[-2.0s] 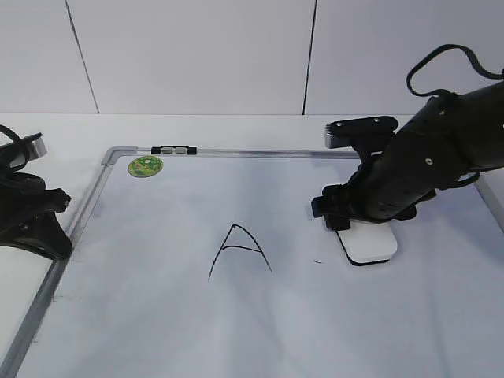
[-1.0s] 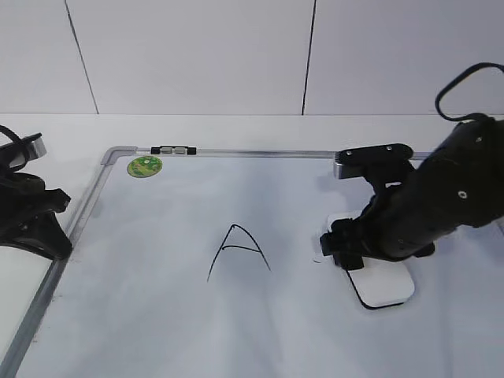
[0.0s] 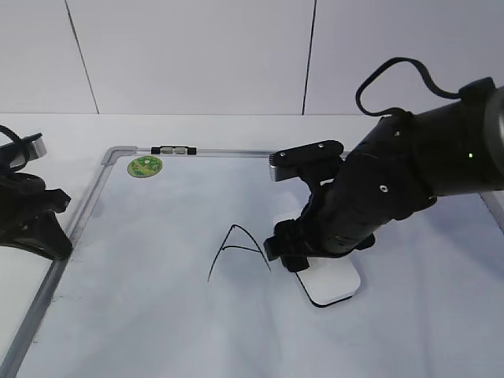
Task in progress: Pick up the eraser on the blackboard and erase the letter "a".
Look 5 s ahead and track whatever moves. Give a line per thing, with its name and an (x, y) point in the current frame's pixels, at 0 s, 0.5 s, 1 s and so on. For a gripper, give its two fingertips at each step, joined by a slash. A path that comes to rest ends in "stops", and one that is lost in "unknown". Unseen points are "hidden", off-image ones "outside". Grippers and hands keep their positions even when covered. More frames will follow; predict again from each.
white rectangular eraser: (317, 258) (348, 291) (397, 288) (445, 249) (478, 239) (502, 247) (502, 268) (502, 257) stops
robot's right gripper: (290, 272)/(328, 256) (318, 305)/(357, 285) (355, 309)/(399, 292) (416, 244)/(463, 232) (446, 238)/(496, 228) (477, 240)/outside (482, 268)/outside (490, 254)/outside (488, 249)/outside stops

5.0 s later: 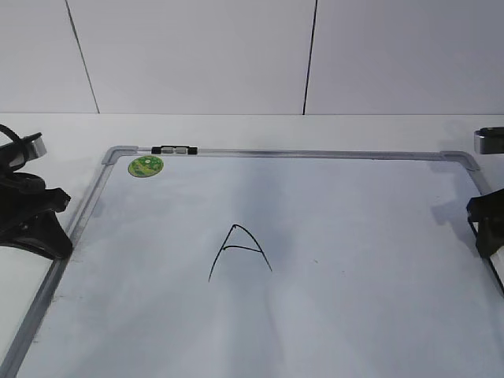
robot's left gripper: (83, 244)/(87, 243) (83, 244)/(87, 243) (83, 244)/(87, 243) (82, 244)/(88, 243) (76, 220)/(104, 214) (10, 162)/(44, 158) outside outside stops
robot's right gripper: (489, 251)/outside (480, 258)/outside (475, 251)/outside (501, 222)/outside outside outside outside outside stops

